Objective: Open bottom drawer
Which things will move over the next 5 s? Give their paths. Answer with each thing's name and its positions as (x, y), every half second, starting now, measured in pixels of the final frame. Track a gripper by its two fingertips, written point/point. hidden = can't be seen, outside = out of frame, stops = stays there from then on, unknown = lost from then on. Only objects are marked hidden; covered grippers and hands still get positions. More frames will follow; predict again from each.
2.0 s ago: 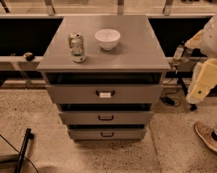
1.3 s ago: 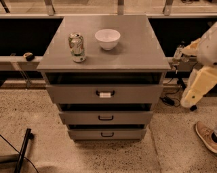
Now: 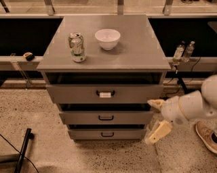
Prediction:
robot gripper with yellow fingers: (148, 102)/(148, 142) (142, 106)/(142, 146) (137, 111)/(136, 151) (134, 116)/(132, 154) (134, 120)/(133, 155) (134, 124)/(135, 156) (134, 131)/(137, 162) (134, 131)/(137, 161) (133, 130)/(136, 158) (133, 128)/(135, 155) (133, 126)/(134, 152)

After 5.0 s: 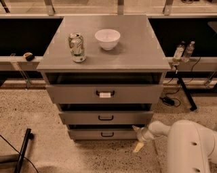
grey drawer with black handle: (107, 133) (107, 133) (107, 133) (107, 134) (107, 135) (107, 136) (107, 137) (107, 139) (107, 142) (107, 145) (107, 147)
robot gripper with yellow fingers: (133, 126)/(134, 152) (133, 125)/(133, 150) (132, 126)/(132, 147) (130, 128)/(130, 146) (129, 131)/(130, 146) (127, 133)/(127, 144) (125, 136)/(126, 147) (126, 140)/(128, 156) (127, 146)/(131, 163) (128, 152)/(133, 170) (129, 156)/(134, 172)

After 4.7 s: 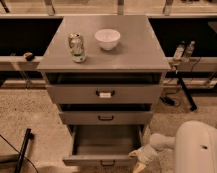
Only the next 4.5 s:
grey drawer with black handle: (107, 146) (107, 148) (107, 149) stops
robot gripper with yellow fingers: (129, 155)/(134, 172) (129, 156)/(134, 171) (128, 152)/(129, 158) (125, 147)/(126, 151) (124, 148)/(124, 151) (124, 153)/(125, 155) (125, 159)/(127, 162) (125, 161)/(127, 163) (126, 160)/(127, 163) (126, 159)/(128, 162)

